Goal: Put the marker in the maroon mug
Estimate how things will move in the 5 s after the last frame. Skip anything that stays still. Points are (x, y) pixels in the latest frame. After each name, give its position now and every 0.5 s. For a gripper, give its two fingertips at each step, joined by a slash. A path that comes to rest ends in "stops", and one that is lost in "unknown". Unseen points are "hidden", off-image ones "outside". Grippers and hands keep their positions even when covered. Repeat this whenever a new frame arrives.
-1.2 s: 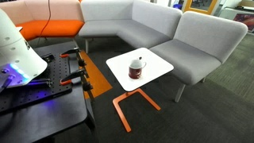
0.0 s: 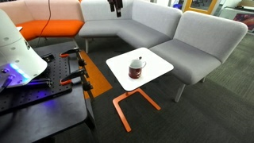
marker with black cap: (135, 60) (135, 60) (135, 60) (135, 60) (135, 60) (135, 60) (137, 57) (140, 54) (145, 50) stops
gripper: (119, 17)/(113, 12) (127, 41)/(121, 36) (133, 52)/(128, 47) (137, 58)/(132, 52) (137, 61)/(134, 56) (137, 61)/(135, 58) (138, 59)/(137, 58) (141, 55)/(141, 54) (146, 50)/(146, 50) (147, 51)/(148, 51) (146, 50)/(149, 50)

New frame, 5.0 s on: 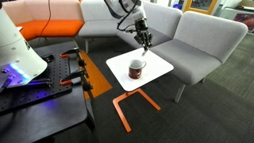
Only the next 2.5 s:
marker with black cap: (146, 51) (140, 54) (135, 58) (134, 62) (135, 66) (137, 69)
gripper: (146, 50)/(149, 50) (140, 49)/(143, 49) (134, 57)/(137, 57) (132, 60)/(135, 60) (133, 60)/(139, 60) unknown

